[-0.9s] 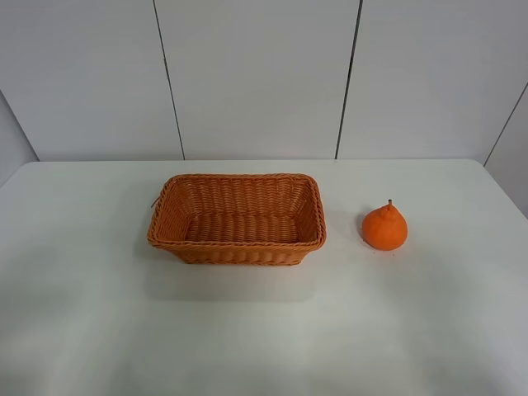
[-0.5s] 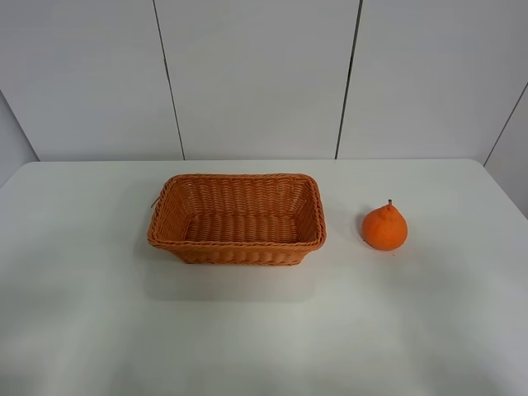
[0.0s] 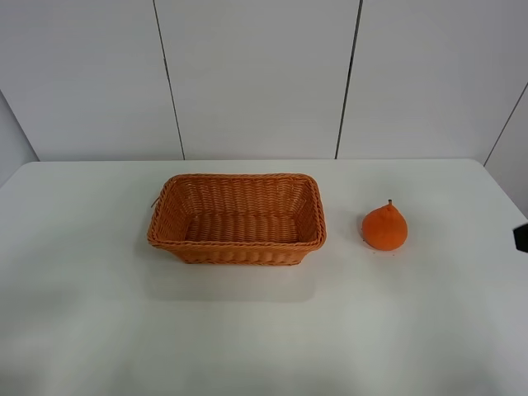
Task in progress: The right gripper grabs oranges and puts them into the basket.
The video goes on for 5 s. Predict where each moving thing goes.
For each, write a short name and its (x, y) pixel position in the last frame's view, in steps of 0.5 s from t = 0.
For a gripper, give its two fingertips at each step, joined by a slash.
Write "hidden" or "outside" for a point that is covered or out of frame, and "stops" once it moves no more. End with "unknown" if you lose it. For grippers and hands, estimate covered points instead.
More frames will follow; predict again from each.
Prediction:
orange with stem: (384, 228) (384, 228) (384, 228) (384, 228) (386, 228) (391, 225) (402, 155) (318, 154) (261, 193) (245, 213) (240, 216)
black right gripper: (518, 250)/(526, 246) (426, 194)/(485, 189) (383, 203)/(434, 199) (366, 220)/(412, 219) (362, 232)/(407, 227) (378, 223)/(407, 211) (389, 155)/(419, 139) (305, 154)/(335, 137) (249, 192)/(276, 177) (223, 208)/(264, 191) (223, 168)/(269, 152)

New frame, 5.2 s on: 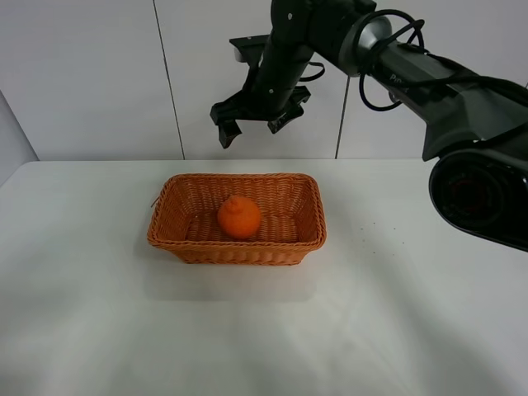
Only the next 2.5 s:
black right gripper: (225, 148)/(272, 133) (308, 127)/(354, 120) (372, 122)/(420, 120) (421, 165)/(479, 162) (470, 242)/(526, 235) outside

